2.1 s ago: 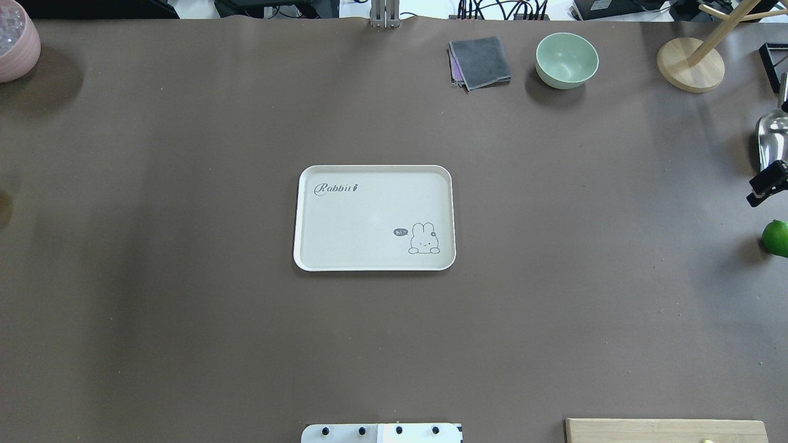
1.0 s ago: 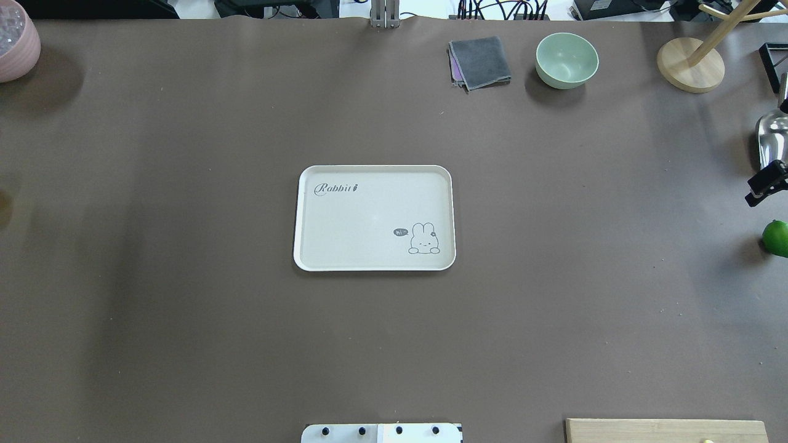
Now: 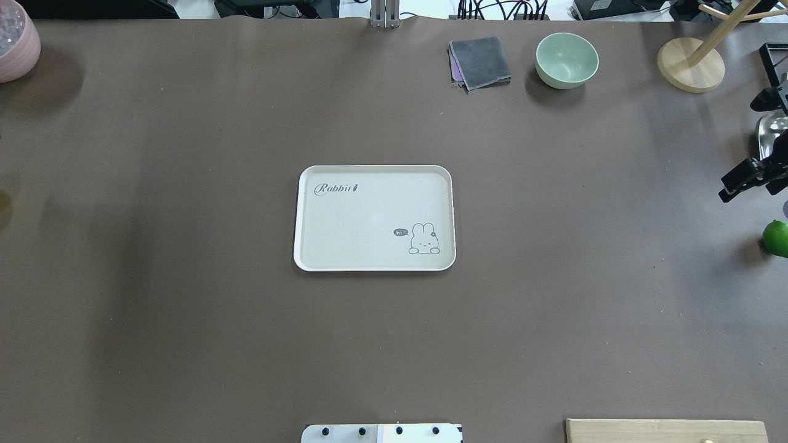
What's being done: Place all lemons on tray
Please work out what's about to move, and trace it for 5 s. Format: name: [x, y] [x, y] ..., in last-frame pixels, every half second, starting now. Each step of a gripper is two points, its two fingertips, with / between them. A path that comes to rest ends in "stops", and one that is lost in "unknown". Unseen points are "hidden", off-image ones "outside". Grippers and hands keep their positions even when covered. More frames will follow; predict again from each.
yellow lemon: hidden hidden hidden hidden hidden hidden hidden hidden [21, 158] [110, 154] [216, 183]
robot's left gripper: outside outside/[27, 153] outside/[13, 176] outside/[0, 189] outside outside outside outside [4, 164]/[34, 168] [102, 162]/[134, 157] [209, 200]/[240, 190]
robot's right gripper: [724, 198]/[768, 191] [698, 193]/[742, 186] [691, 195]/[735, 188] stops

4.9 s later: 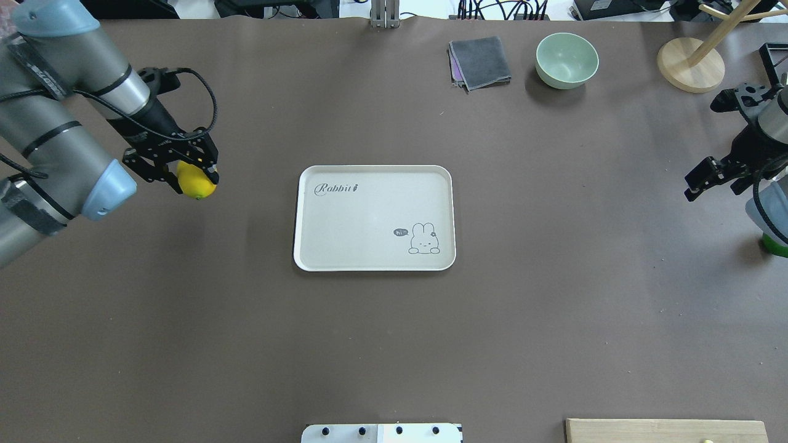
yellow lemon: [195, 178] [275, 197] [319, 212] [342, 215] [358, 210] [362, 210] [347, 210] stops
robot's left gripper: [185, 191]/[216, 183] [269, 209]/[300, 199] [308, 223]/[338, 212] [301, 220]/[343, 204] [241, 165]/[282, 145] [143, 145]/[184, 134] [99, 150]/[140, 149] [92, 150]/[132, 149] stops
robot's right gripper: [689, 197]/[732, 191] [688, 197]/[731, 190] [687, 197]/[730, 191] [687, 198]/[730, 191] [670, 188]/[715, 185] [657, 190]/[704, 187] [724, 214]/[768, 200] [780, 242]/outside [786, 249]/outside [769, 233]/outside [768, 235]/outside

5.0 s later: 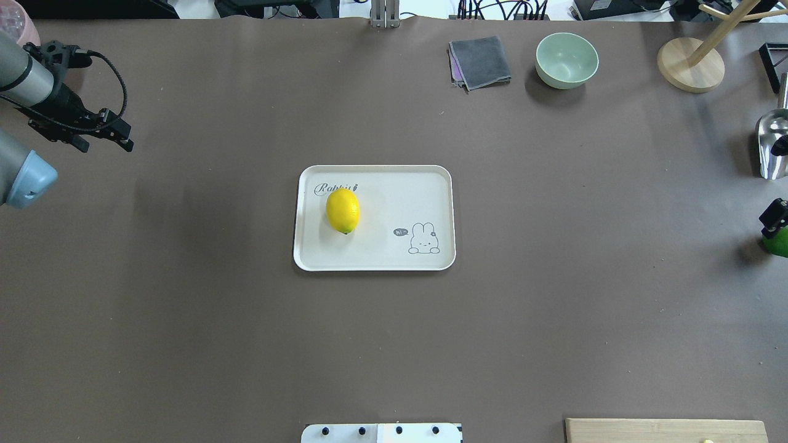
green lime: [779, 239] [780, 238] [725, 223] [661, 207] [598, 191] [506, 198] [440, 208] [420, 215] stops
robot's left gripper: [92, 150]/[132, 150] [92, 150]/[132, 150] [92, 150]/[132, 150] [94, 149]/[134, 149] [98, 148]/[138, 147] [99, 149]/[139, 147] [98, 149]/[139, 148] [98, 149]/[139, 148] [97, 149]/[137, 146] [68, 133]/[108, 131] outside/[14, 106]
robot's right gripper: [768, 235]/outside [772, 240]/outside [757, 235]/[781, 230] [708, 200]/[733, 197] [593, 186]/[620, 186] [489, 199]/[515, 199] [427, 206]/[453, 208] [409, 207]/[450, 210] [422, 185]/[467, 190] [528, 165]/[572, 168] [701, 166]/[745, 161]

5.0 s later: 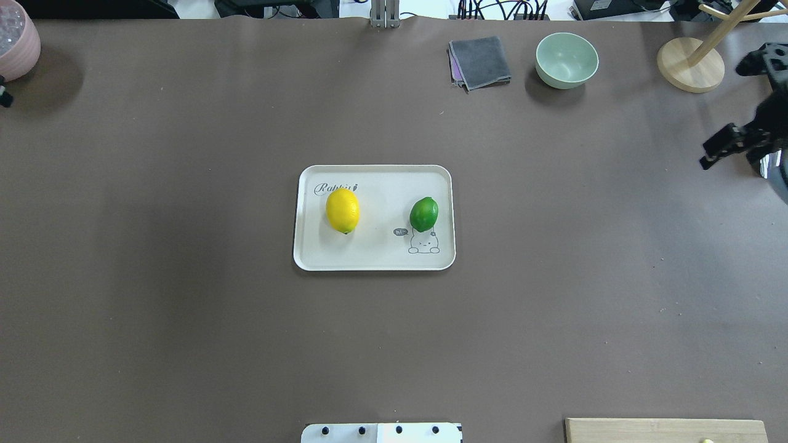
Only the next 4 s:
robot's left gripper: outside/[13, 106] outside outside outside outside stops
robot's right gripper: [704, 167]/[747, 161] outside outside outside outside outside outside stops

